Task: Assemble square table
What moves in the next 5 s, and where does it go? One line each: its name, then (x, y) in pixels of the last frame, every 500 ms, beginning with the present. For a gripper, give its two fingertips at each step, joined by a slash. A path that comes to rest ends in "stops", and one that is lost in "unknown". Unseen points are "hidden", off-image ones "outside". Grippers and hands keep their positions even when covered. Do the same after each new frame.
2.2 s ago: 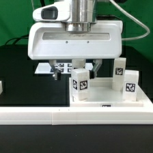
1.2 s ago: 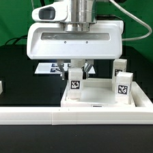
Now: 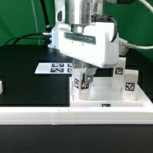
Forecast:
gripper: (80, 78)/(86, 81) (79, 78)/(85, 82) (77, 77)/(96, 82) (71, 79)/(98, 81) (68, 78)/(97, 78) (71, 79)/(91, 78) (75, 79)/(87, 79) (76, 78)/(87, 80) (78, 78)/(85, 81) (76, 77)/(86, 82) (67, 77)/(93, 81)

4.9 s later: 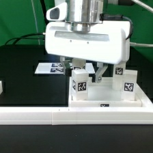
white table leg with tags: (80, 85) (80, 85) (80, 85) (78, 86) (75, 86) (75, 86) (77, 86) (79, 86) (78, 86) (77, 86) (77, 86)
white square tabletop with attached legs: (104, 96) (104, 96) (104, 96) (102, 96) (100, 97) (99, 97) (100, 96) (102, 96) (101, 96) stops
gripper: (70, 76)/(94, 81) (65, 78)/(93, 80) (64, 78)/(92, 79) (69, 78)/(86, 79) (70, 79)/(83, 80) (71, 80)/(83, 81) (75, 79)/(83, 82) (76, 79)/(79, 82) (75, 77)/(80, 83) (69, 77)/(90, 83) (63, 77)/(90, 83)

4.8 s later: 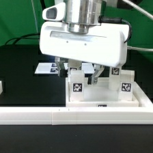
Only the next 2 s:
white table leg with tags: (77, 86) (76, 86) (76, 86) (76, 86) (73, 85)
gripper: (65, 77)/(90, 83) (63, 78)/(91, 82) (64, 78)/(87, 82) (68, 79)/(81, 81) (67, 78)/(78, 81)

